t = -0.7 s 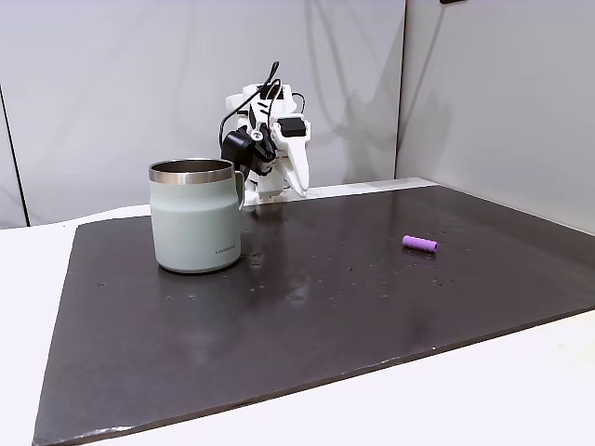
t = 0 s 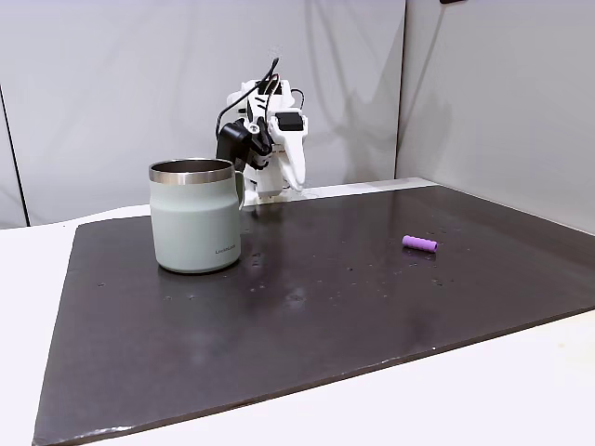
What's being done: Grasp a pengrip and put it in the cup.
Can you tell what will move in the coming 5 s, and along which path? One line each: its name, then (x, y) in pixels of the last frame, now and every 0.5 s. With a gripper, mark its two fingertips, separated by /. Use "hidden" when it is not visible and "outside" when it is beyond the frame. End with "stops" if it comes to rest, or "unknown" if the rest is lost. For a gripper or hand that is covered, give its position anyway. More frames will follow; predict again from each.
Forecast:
purple pen grip: (419, 244) (419, 244) (419, 244) (419, 244) (419, 244) (419, 244) (420, 244) (419, 243) (381, 212) (291, 138) (201, 64)
white robot gripper: (299, 190)/(301, 185) (324, 177)/(331, 172) (349, 163)/(360, 158) (371, 161)/(387, 158) (391, 179)/(412, 175) (409, 201)/(434, 197) (414, 235)/(436, 230) (411, 249)/(429, 243) (374, 218)/(389, 214) (282, 143)/(298, 139) (191, 68)/(207, 65)

